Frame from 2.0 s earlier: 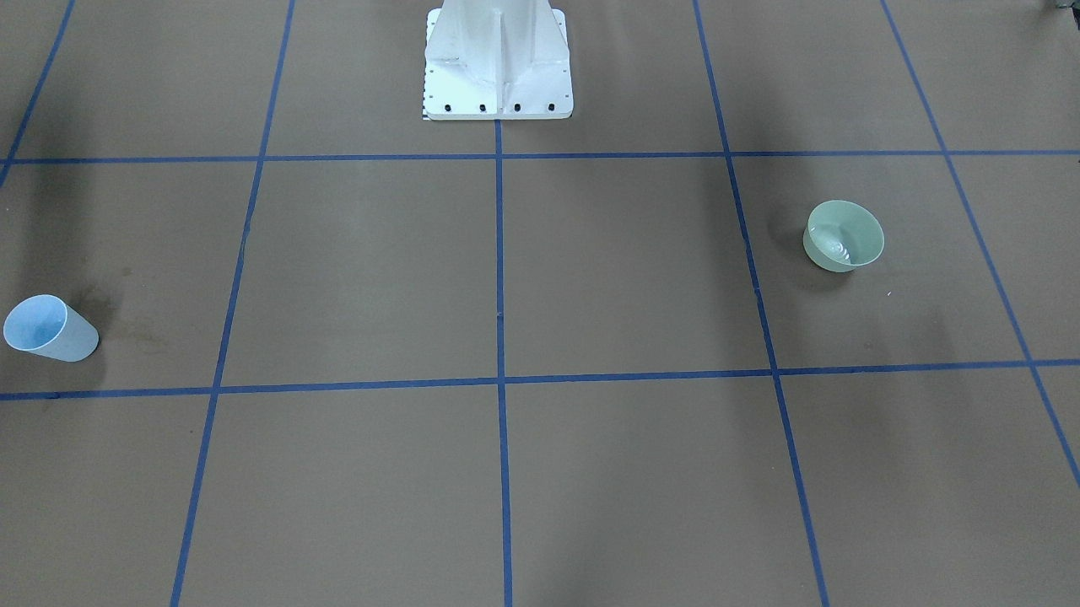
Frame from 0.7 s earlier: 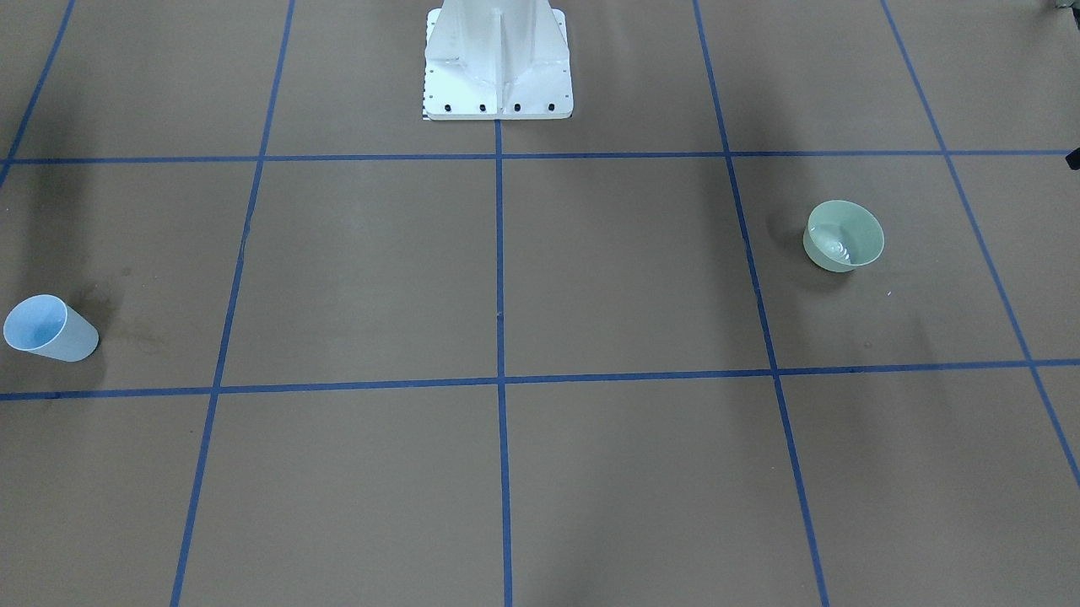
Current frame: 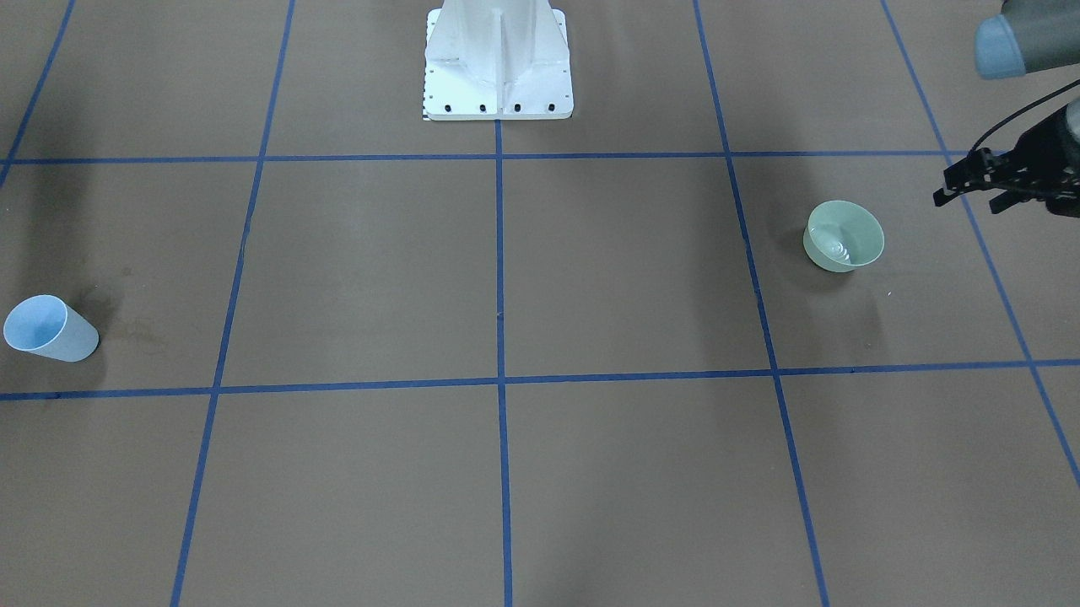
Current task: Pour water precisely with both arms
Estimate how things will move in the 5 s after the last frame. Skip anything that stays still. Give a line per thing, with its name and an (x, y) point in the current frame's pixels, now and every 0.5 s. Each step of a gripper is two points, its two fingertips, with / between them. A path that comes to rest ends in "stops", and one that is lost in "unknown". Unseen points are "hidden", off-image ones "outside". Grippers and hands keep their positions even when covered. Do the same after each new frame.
pale green bowl: (844, 236) (844, 236) (844, 236) (824, 238) (759, 244) (693, 250) (631, 257) (578, 266) (526, 274) (492, 280) (493, 281)
robot's left gripper: (992, 210)/(939, 202) (933, 228)/(880, 220) (909, 242)/(858, 233) (883, 252)/(852, 245) (857, 251)/(856, 251) (785, 269)/(784, 269) (631, 246)/(630, 246) (533, 250)/(532, 250) (532, 271)/(530, 271) stops

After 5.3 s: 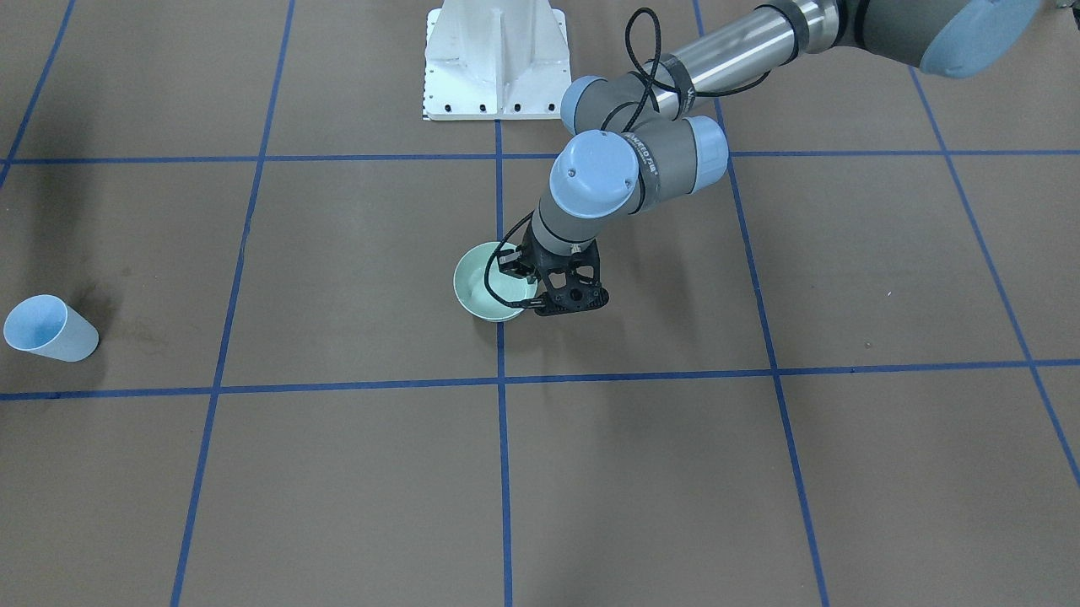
robot's left gripper: (533, 277)/(532, 277) (542, 275)/(518, 277) (578, 260)/(535, 262) (759, 236)/(698, 229) (859, 241)/(795, 227) stops
robot's right gripper: outside outside outside outside outside outside (25, 258)/outside (59, 288)/outside (72, 299)/(10, 337) (79, 312)/(18, 350) (82, 318)/(20, 355)

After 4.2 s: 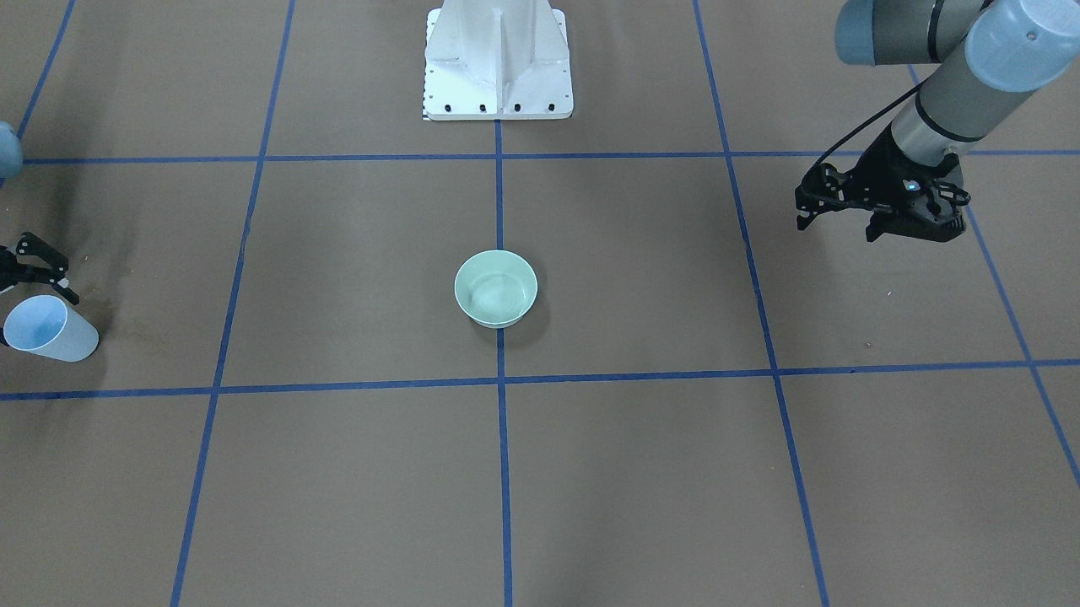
light blue cup: (51, 329) (51, 329) (51, 329) (55, 329) (61, 330) (82, 327) (201, 303) (320, 279) (398, 265) (420, 267) (443, 268)
robot's right gripper: (75, 304)/(14, 342) (80, 315)/(18, 353) (82, 318)/(21, 355) (82, 318)/(23, 355) (82, 324)/(36, 353) (100, 322)/(53, 353) (181, 321)/(130, 351) (344, 288)/(300, 313) (429, 254)/(395, 274) (458, 256)/(433, 272) (458, 264)/(441, 278)

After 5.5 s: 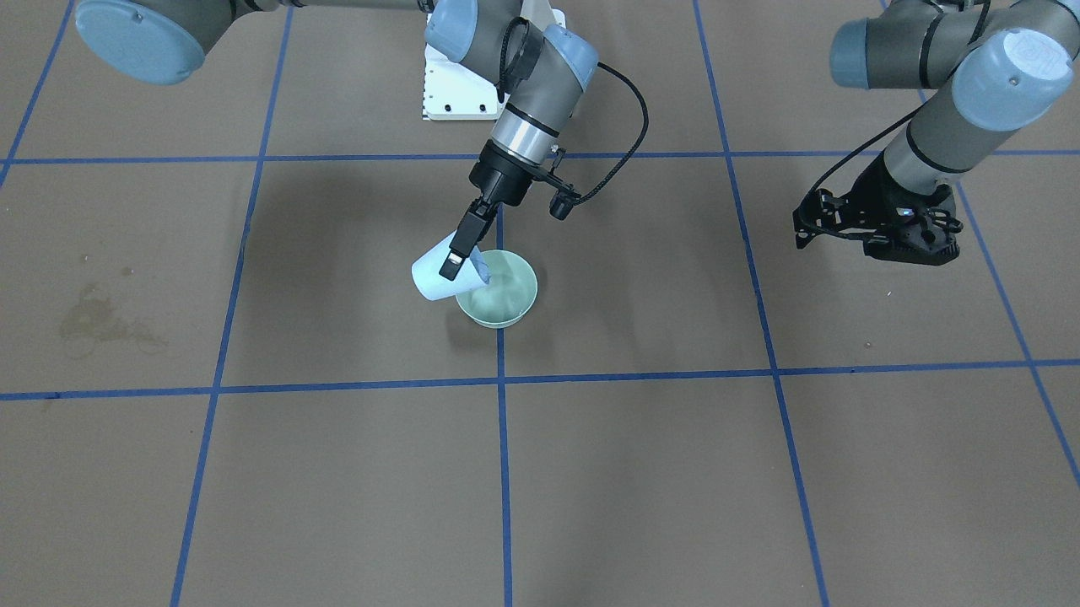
light blue cup: (449, 268) (443, 264) (438, 260) (434, 260) (430, 260) (429, 258) (403, 258) (311, 265) (220, 272) (125, 276) (46, 279)
robot's right gripper: (454, 264)/(447, 276) (446, 261)/(442, 272) (442, 258)/(442, 269) (435, 260)/(437, 271) (428, 259)/(432, 269) (428, 257)/(434, 266) (442, 259)/(439, 262) (414, 247)/(383, 245) (299, 264)/(242, 264) (154, 282)/(92, 284) (79, 290)/(19, 284)

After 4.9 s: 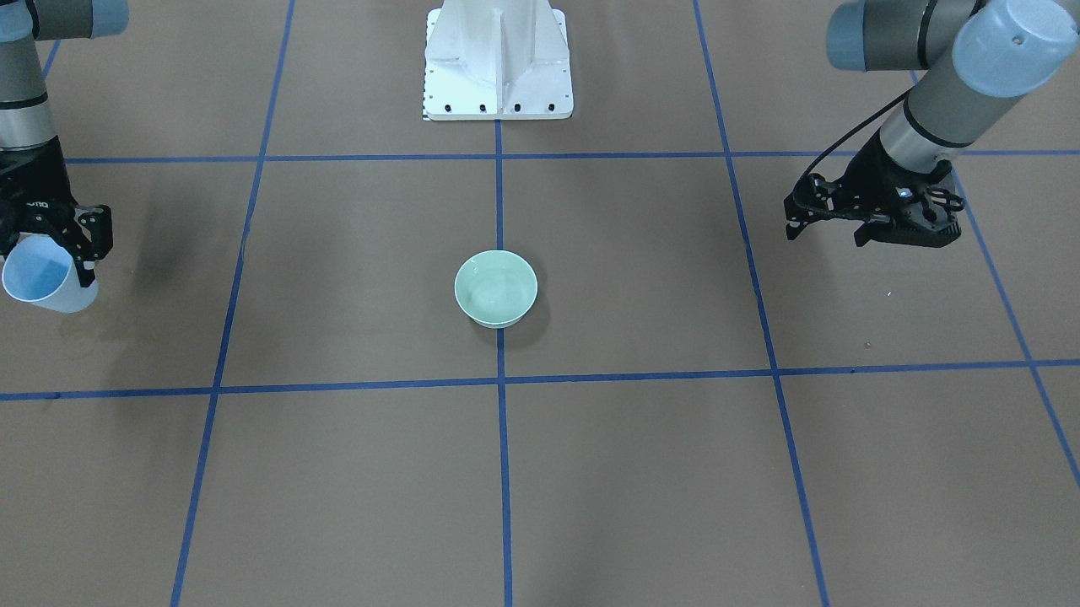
light blue cup: (49, 275) (40, 291) (30, 308) (42, 307) (54, 304) stops
robot's left gripper: (854, 242)/(791, 234) (855, 242)/(792, 235) (855, 241)/(792, 235) (856, 240)/(793, 234) (856, 241)/(793, 235) (854, 241)/(791, 235) (850, 242)/(788, 236) (847, 241)/(784, 235) (776, 241)/(716, 237) (639, 249)/(579, 251) (566, 266)/(510, 270)
robot's right gripper: (88, 283)/(26, 279) (64, 313)/(11, 308) (57, 319)/(5, 315) (64, 316)/(13, 313) (88, 311)/(33, 309) (93, 308)/(29, 306) (93, 307)/(26, 304) (87, 299)/(19, 297) (60, 288)/outside outside outside

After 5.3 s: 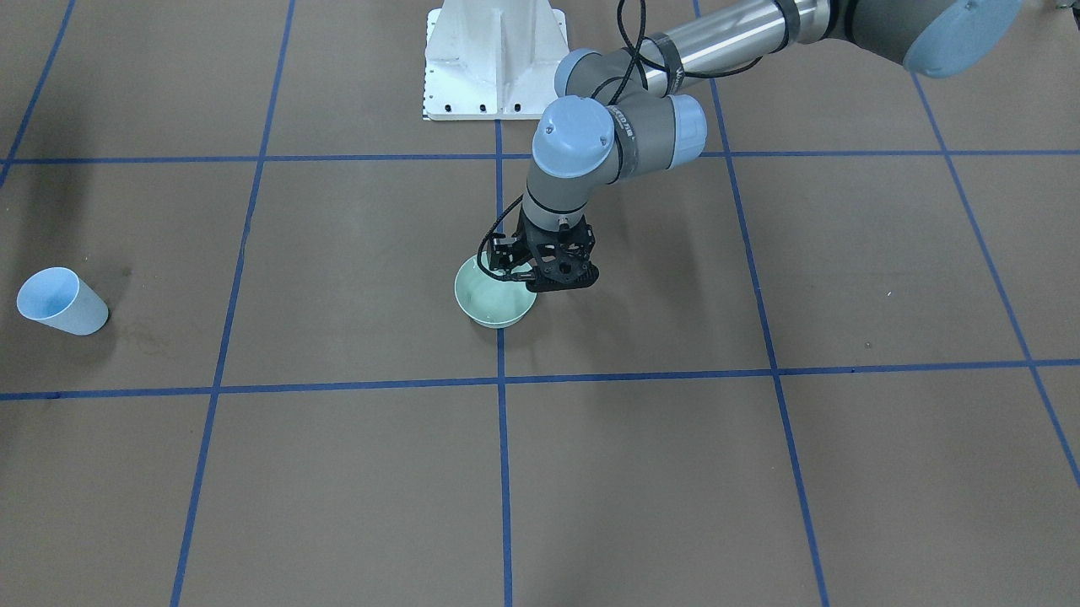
pale green bowl: (496, 288) (496, 288) (513, 285) (666, 263) (801, 262) (851, 268) (866, 273) (882, 278) stops
robot's left gripper: (560, 270)/(507, 274) (540, 277)/(521, 279) (547, 282)/(545, 282) (696, 262)/(695, 262) (843, 267)/(842, 267) (904, 277)/(903, 277) (917, 280)/(916, 279) (947, 282)/(919, 276) (1007, 280)/(959, 269) (1064, 291)/(1007, 281) outside/(1074, 277)

